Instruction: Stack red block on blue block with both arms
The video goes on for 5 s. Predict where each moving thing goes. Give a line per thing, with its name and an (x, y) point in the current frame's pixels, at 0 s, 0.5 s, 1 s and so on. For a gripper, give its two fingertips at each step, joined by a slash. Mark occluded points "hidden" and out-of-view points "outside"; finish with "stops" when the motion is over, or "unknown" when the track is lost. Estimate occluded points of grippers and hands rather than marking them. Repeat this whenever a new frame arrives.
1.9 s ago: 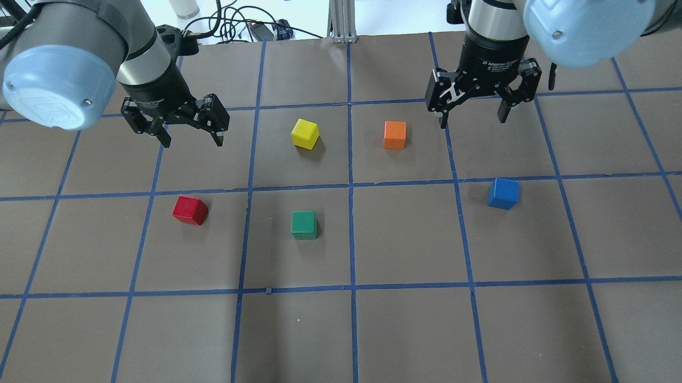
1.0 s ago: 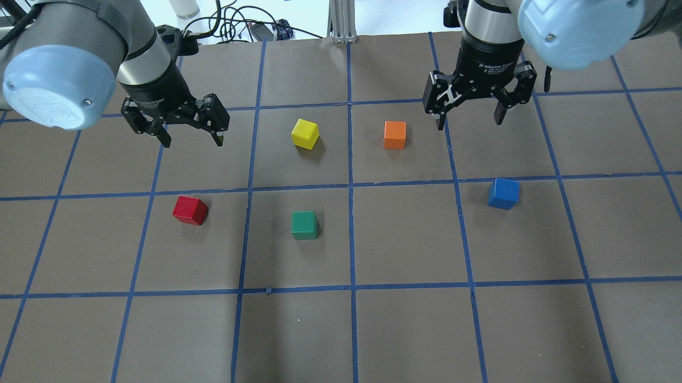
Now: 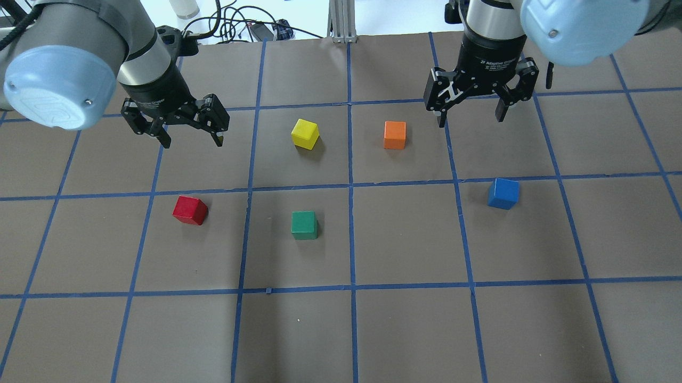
robot's left gripper: (171, 145)/(219, 143) (171, 145)/(219, 143) (171, 146)/(219, 144) (171, 146)/(219, 144) (170, 150)/(217, 149) (156, 155)/(200, 157) (149, 171)/(189, 175) (152, 189)/(188, 195) (161, 201)/(196, 206) (168, 208)/(201, 213) (166, 211)/(186, 216)

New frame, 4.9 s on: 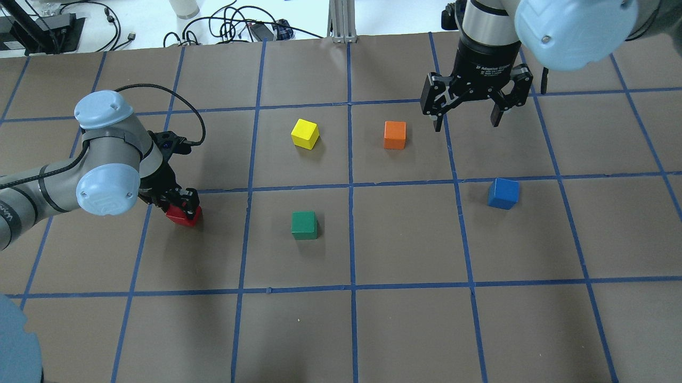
red block: (184, 212) (172, 197) (200, 175) (239, 164) (284, 165) (320, 163) (342, 171) (348, 177) (352, 183) (356, 187) (358, 189)
robot's left gripper: (172, 212)/(192, 216) (159, 199)/(180, 205) (181, 176)/(204, 180) (231, 165)/(254, 165) (272, 169)/(295, 167) (308, 168)/(331, 164) (331, 175)/(354, 172) (341, 183)/(363, 181) (340, 187)/(362, 185) (339, 187)/(364, 184) (331, 179)/(369, 174)
robot's right gripper: (439, 128)/(492, 123) (440, 128)/(492, 123) (441, 128)/(493, 123) (444, 127)/(497, 122) (446, 126)/(499, 120) (449, 125)/(502, 119) stops

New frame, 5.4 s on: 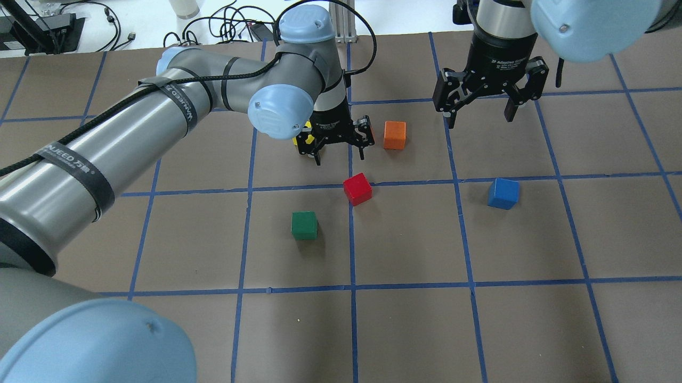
robot's left gripper: (320, 162)/(360, 157) (285, 144)/(325, 140) (250, 138)/(292, 138) (214, 147)/(258, 149) (197, 163)/(241, 164) (186, 172)/(231, 172) (181, 180)/(227, 180) stops
robot's right gripper: (452, 124)/(505, 118) (450, 127)/(503, 121) (447, 127)/(500, 122) (443, 127)/(495, 124) (416, 130)/(465, 128) (376, 137)/(421, 134) (350, 148)/(391, 145) (334, 163)/(373, 156) (335, 174)/(372, 165) (339, 190)/(374, 180) (342, 192)/(373, 182)

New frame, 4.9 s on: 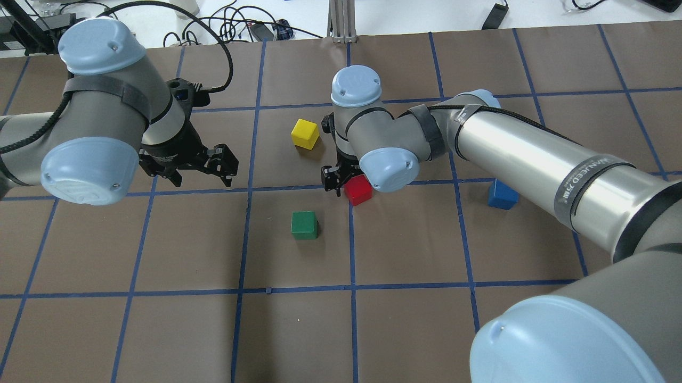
red block: (358, 189) (359, 188) (369, 179) (394, 159) (439, 143) (474, 140) (499, 147) (504, 155) (510, 162) (511, 170) (510, 174)
robot's left gripper: (182, 183)/(228, 183) (179, 182)/(225, 182) (170, 187)/(219, 187) (167, 191)/(216, 191) (170, 191)/(218, 191) (171, 194)/(219, 194) (171, 195)/(219, 195) (172, 196)/(220, 196) stops
robot's right gripper: (340, 192)/(374, 182) (349, 190)/(370, 183) (357, 183)/(378, 177) (381, 159)/(405, 153) (427, 142)/(453, 137) (463, 139)/(489, 134) (488, 145)/(514, 142) (496, 151)/(522, 151) (498, 159)/(523, 159) (499, 166)/(525, 167) (498, 171)/(524, 172)

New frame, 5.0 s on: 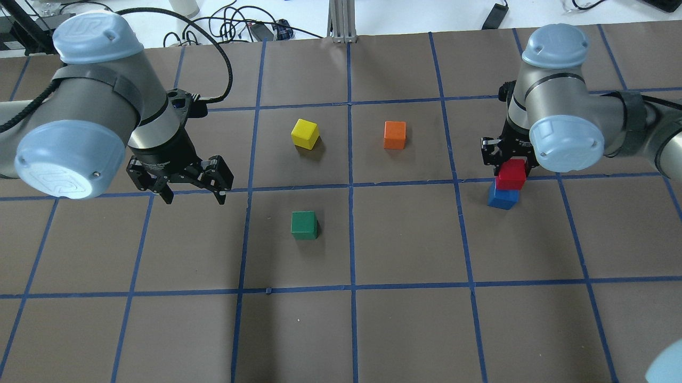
robot's left gripper: (174, 200)/(222, 200) (174, 201)/(222, 201) (174, 201)/(222, 201) (171, 200)/(219, 201) (163, 182)/(213, 182) (154, 172)/(207, 171) (172, 161)/(225, 158) (185, 153)/(235, 150) (176, 153)/(228, 151) stops
robot's right gripper: (498, 171)/(524, 172) (499, 174)/(525, 175) (495, 176)/(529, 177) (500, 168)/(546, 168) (509, 134)/(561, 132) (485, 125)/(537, 120) (468, 120)/(523, 117) (457, 114)/(512, 115) stops

